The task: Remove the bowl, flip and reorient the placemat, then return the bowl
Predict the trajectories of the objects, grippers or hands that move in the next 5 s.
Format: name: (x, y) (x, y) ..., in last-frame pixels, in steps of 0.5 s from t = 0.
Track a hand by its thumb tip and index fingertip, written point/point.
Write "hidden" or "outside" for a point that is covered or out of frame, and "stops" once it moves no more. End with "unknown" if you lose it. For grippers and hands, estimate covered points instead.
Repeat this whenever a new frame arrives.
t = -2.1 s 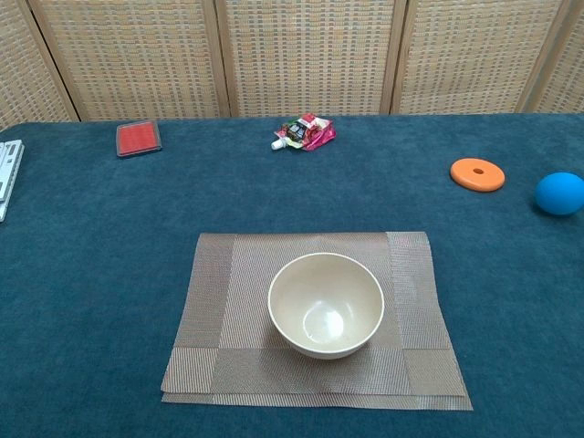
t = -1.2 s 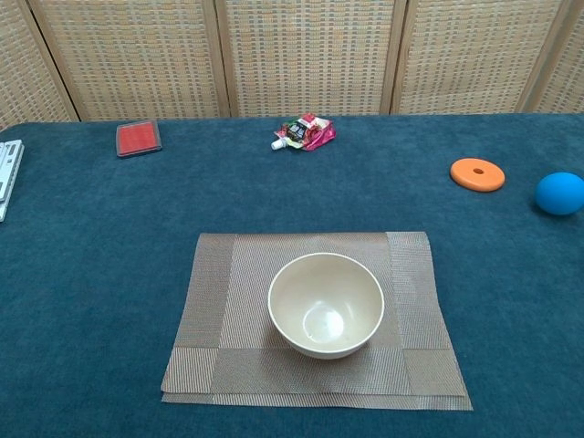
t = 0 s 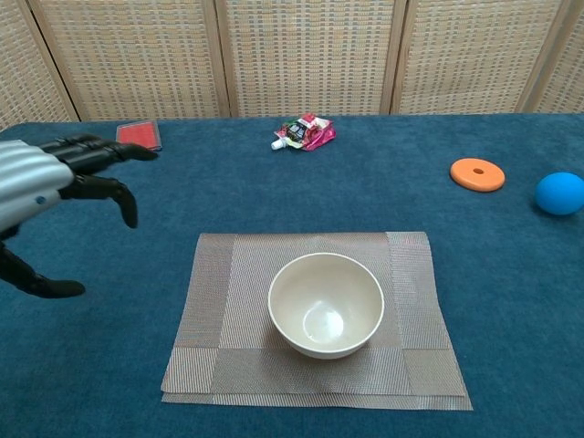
cream bowl: (326, 306) (326, 306) (326, 306) (321, 299) (271, 255) (118, 193) (9, 229) (6, 252) stops
left robot hand: (82, 289)/(132, 224) (188, 318)/(235, 264) (236, 333)/(282, 285) (260, 337)/(291, 307) (225, 285)/(232, 280) (106, 226)/(110, 217) outside outside outside (49, 317)/(74, 289) (125, 368)/(153, 344)

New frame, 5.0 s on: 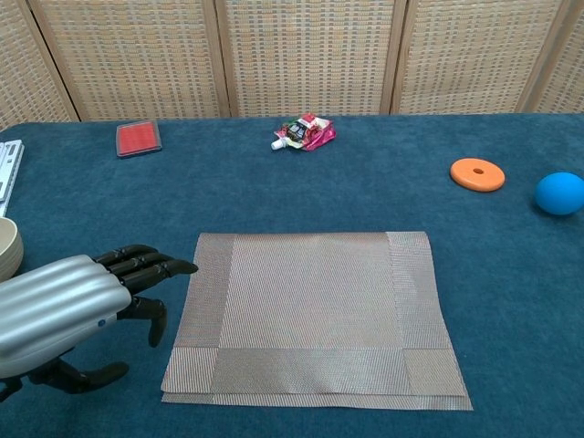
beige woven placemat: (315, 320) (315, 320) (315, 320) (315, 320) (316, 319) (316, 319) (316, 318) (309, 312) (311, 245) (284, 264) (284, 264)
left robot hand: (125, 368)/(153, 344) (142, 388)/(163, 370) (155, 390)/(171, 378) (164, 386)/(175, 377) (171, 379)/(178, 370) (174, 373)/(176, 370) (178, 340)/(181, 336) (199, 182)/(200, 175) (188, 87)/(189, 79) (139, 135)/(152, 56) (58, 149)/(79, 58)

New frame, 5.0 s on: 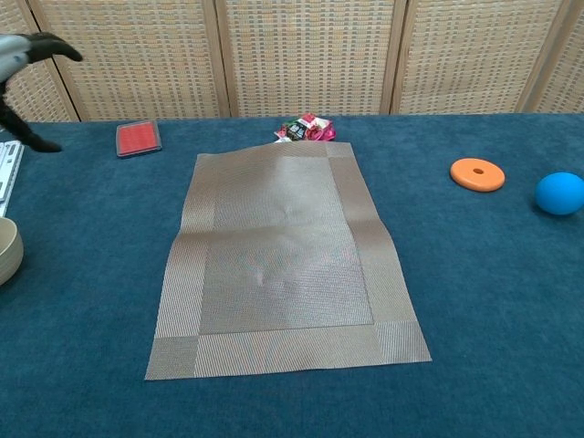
beige woven placemat: (284, 264) (284, 264) (284, 264) (284, 264) (284, 264) (284, 264) (281, 260) (277, 255) (275, 255) (274, 254) (283, 258)
right robot hand: outside outside outside (499, 360)/(444, 225) (414, 367)/(376, 240) (407, 369)/(376, 251) (397, 354)/(372, 248) (388, 323)/(366, 245) (386, 311)/(379, 277) (386, 309)/(392, 297) (401, 314)/(411, 304)

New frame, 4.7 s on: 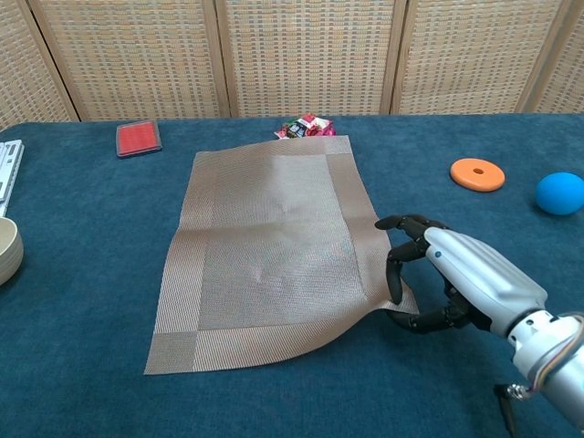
beige woven placemat: (275, 254) (289, 260) (348, 282) (435, 273) (464, 267) stops
left robot hand: outside outside outside outside outside (26, 204)/(77, 105) (121, 218)/(176, 129) (211, 233)/(266, 156) (248, 246)/(299, 178) (263, 256)/(312, 198) (278, 252)/(321, 205)
right robot hand: (388, 311)/(396, 301) (411, 316)/(422, 306) (527, 287)/(546, 279) outside outside outside outside outside outside outside outside

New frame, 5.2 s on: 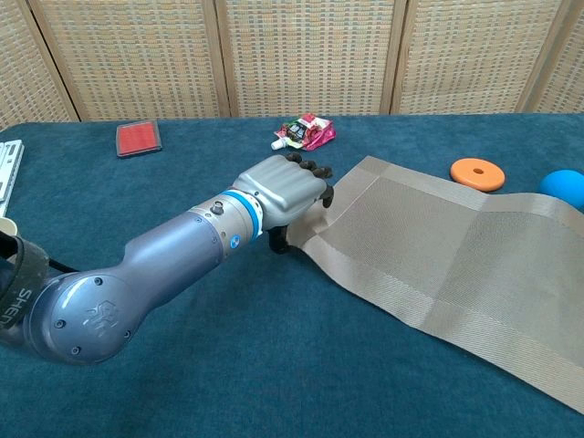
beige woven placemat: (467, 266) (464, 267) (453, 269) (408, 282) (388, 308) (377, 321) (367, 327) stops
left robot hand: (286, 248)/(326, 205) (298, 225)/(324, 203) (293, 214)/(306, 203) (231, 232)/(244, 226) (206, 319)/(224, 317) (197, 356)/(217, 353) (153, 379)/(211, 333) (60, 354)/(134, 263) (0, 297)/(25, 228) outside outside

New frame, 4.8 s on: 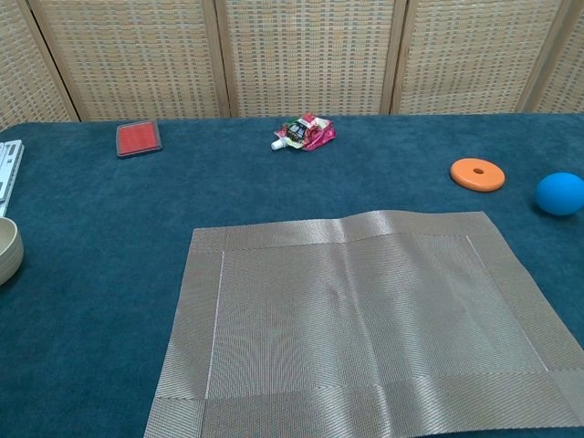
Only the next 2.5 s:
cream bowl: (4, 252) (16, 245) (50, 235) (186, 222) (331, 267) (373, 289)
left robot hand: outside outside (21, 268)/(22, 259) (141, 257)/(146, 250) (282, 296)/(289, 289) (295, 314)/(337, 249)

